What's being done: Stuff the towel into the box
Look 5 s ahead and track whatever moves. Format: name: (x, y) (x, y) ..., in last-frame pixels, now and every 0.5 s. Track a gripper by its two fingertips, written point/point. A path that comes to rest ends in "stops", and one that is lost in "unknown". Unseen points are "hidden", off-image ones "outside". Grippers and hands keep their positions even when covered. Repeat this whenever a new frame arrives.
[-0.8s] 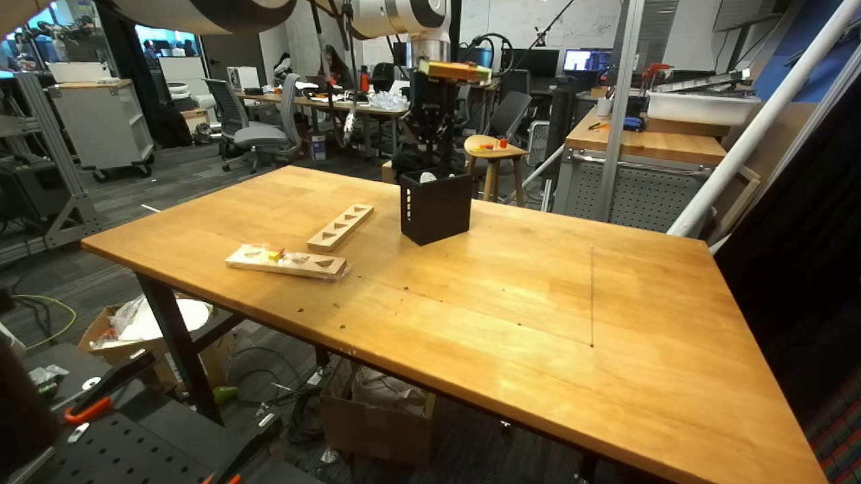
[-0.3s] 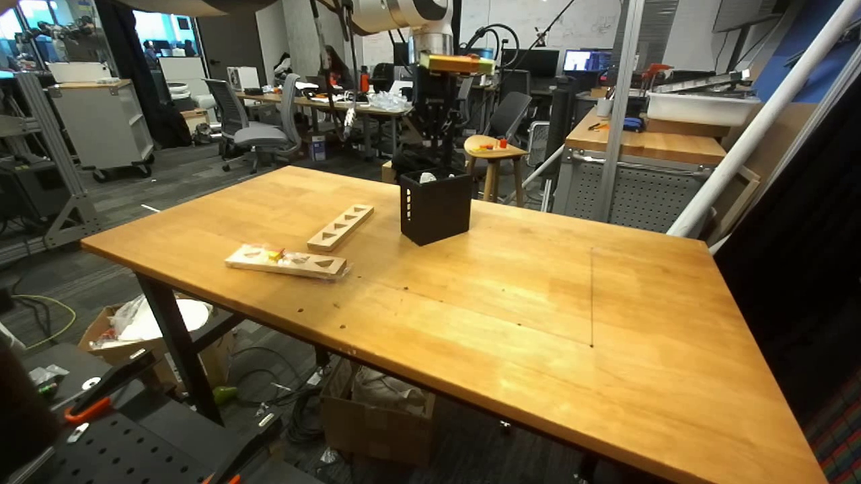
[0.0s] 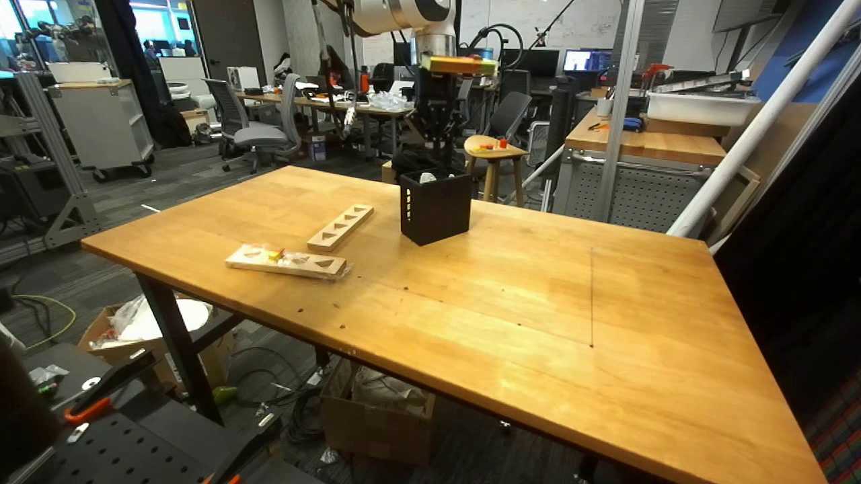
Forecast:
gripper: (438, 161)/(437, 161) (434, 171)/(433, 171) (429, 184)/(428, 184) (432, 192)/(431, 192) (440, 202)/(439, 202) (441, 204)/(440, 204) (436, 216)/(435, 216) (434, 219)/(433, 219) (446, 206)/(445, 206) (479, 163)/(478, 163) (497, 148)/(491, 149)

